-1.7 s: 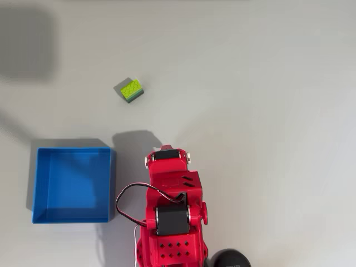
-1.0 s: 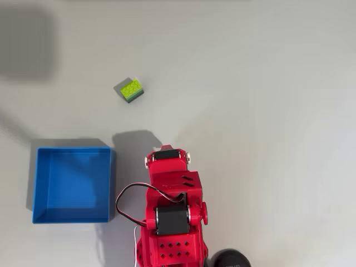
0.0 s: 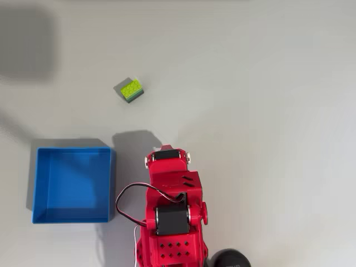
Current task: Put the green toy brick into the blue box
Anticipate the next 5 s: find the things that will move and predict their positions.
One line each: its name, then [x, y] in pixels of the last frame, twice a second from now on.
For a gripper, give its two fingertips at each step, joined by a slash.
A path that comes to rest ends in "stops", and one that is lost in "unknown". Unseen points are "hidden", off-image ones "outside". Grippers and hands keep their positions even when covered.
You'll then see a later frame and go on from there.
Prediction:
red robot gripper: [166, 146]/[167, 152] [166, 145]/[167, 152] [166, 144]/[167, 151] [162, 135]/[164, 144] [153, 113]/[156, 127] [143, 91]/[148, 110] [136, 80]/[143, 109] [132, 79]/[139, 107] [129, 78]/[135, 104] [130, 82]/[134, 100] [126, 84]/[130, 98]

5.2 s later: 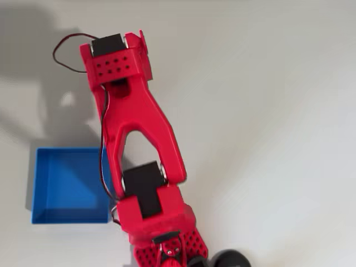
green toy brick: hidden hidden hidden hidden hidden [66, 177] hidden [57, 170] stops
red robot gripper: [122, 84]/[126, 98] [106, 120]/[113, 132] [92, 144]/[101, 155] [78, 160]/[89, 170] [64, 177]/[77, 184] [54, 180]/[76, 192] [63, 160]/[83, 175] [119, 111]/[128, 135] [153, 118]/[157, 142] [173, 133]/[174, 154] [170, 138]/[171, 158]

